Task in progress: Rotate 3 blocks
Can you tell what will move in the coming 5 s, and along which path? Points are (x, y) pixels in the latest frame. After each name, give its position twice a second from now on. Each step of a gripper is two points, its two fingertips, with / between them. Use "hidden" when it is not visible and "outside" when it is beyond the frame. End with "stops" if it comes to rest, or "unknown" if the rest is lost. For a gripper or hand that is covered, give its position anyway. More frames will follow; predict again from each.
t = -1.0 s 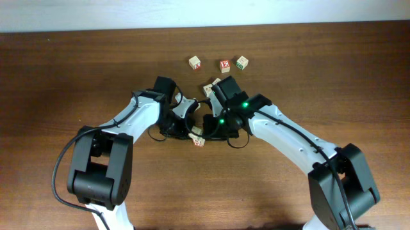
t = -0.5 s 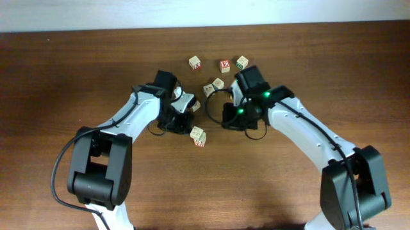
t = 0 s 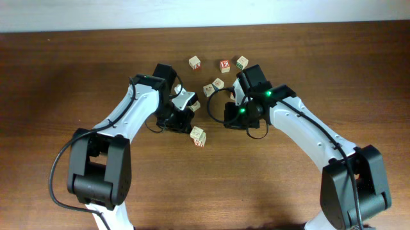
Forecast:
robot's left gripper: (191, 132)/(191, 132) (193, 132)/(193, 132) (175, 112)/(175, 112) (134, 78)/(166, 85) (134, 78)/(165, 85) (134, 78)/(165, 85) (134, 78)/(165, 84) (133, 78)/(165, 85) (129, 70)/(162, 77) (97, 109)/(134, 111) (88, 141)/(126, 138)
robot's right gripper: (224, 123)/(224, 123) (224, 123)/(224, 123) (225, 117)/(225, 117) (265, 105)/(303, 101) (289, 103)/(332, 101) (293, 109)/(331, 103) (280, 142)/(313, 135) stops

